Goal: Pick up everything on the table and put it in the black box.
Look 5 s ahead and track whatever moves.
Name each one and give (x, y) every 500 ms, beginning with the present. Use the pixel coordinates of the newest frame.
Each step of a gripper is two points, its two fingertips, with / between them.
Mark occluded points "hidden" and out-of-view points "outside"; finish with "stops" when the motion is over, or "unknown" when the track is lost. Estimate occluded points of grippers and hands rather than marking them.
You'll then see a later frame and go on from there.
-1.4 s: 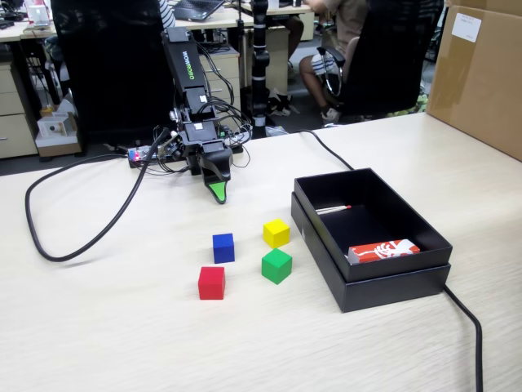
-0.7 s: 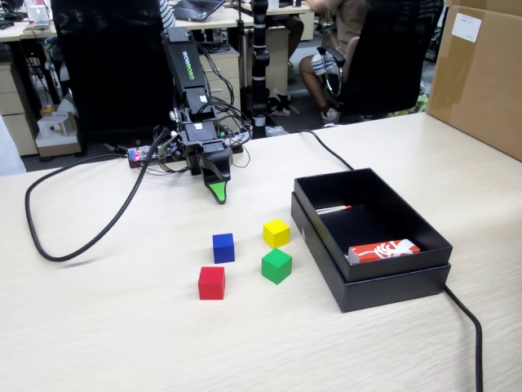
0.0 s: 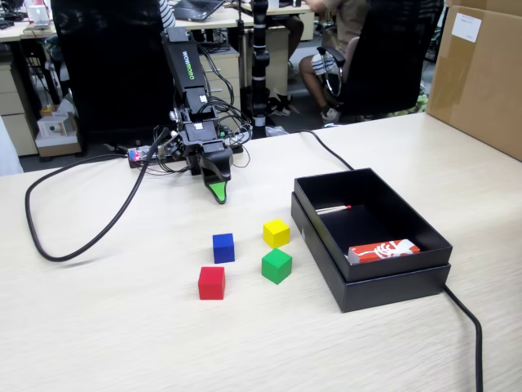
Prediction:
blue cube: (223, 247) (223, 247) (223, 247) (223, 247) (223, 248) (235, 229) (323, 202) (354, 206) (366, 218) stops
black robot gripper: (222, 203)/(225, 181) (222, 198)/(227, 184) (222, 194)/(229, 186) (220, 204)/(225, 208) (221, 232)/(224, 248) (232, 226)/(237, 241) (317, 201)/(332, 207) (313, 184)/(333, 186) (281, 170)/(304, 169) (265, 216)/(290, 234) (266, 228)/(279, 245)

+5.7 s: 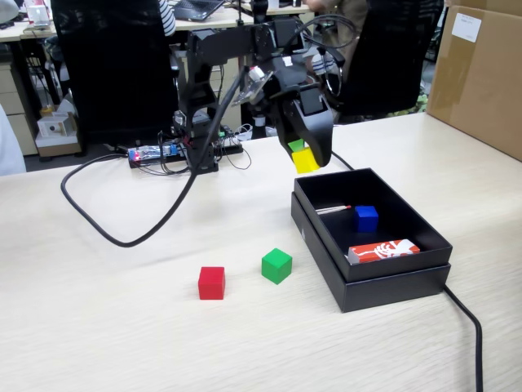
yellow cube: (306, 159) (353, 192) (364, 235) stops
green cube: (277, 265) (277, 265) (277, 265) (277, 265) (277, 265) (287, 256) (314, 232) (341, 208) (334, 227) (328, 231) (328, 231)
black robot gripper: (301, 158)/(323, 166) (341, 186)/(369, 192) (334, 211)/(372, 212) (268, 198)/(294, 197) (260, 232)/(285, 242) (276, 250)/(300, 266) (305, 228)/(328, 239) (334, 206)/(355, 213) (321, 185)/(351, 182) (268, 202)/(286, 203) (211, 249)/(213, 267)

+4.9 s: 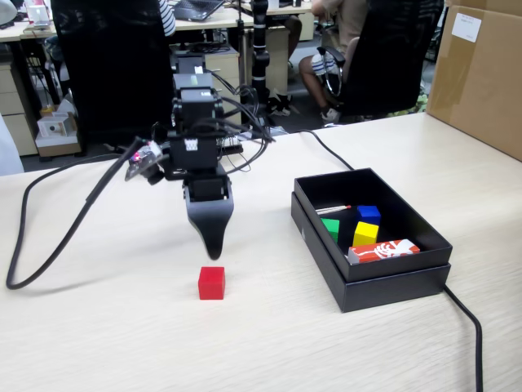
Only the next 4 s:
red cube: (211, 283) (211, 283) (221, 256) (269, 244) (318, 232) (347, 225) stops
black robot gripper: (212, 243)/(214, 259) (206, 274)/(206, 298) (215, 256)/(218, 274) (260, 232)/(277, 244) (304, 209)/(337, 213) (312, 145)/(347, 122) (238, 155)/(250, 134) (218, 192)/(223, 173) (218, 204)/(221, 183)

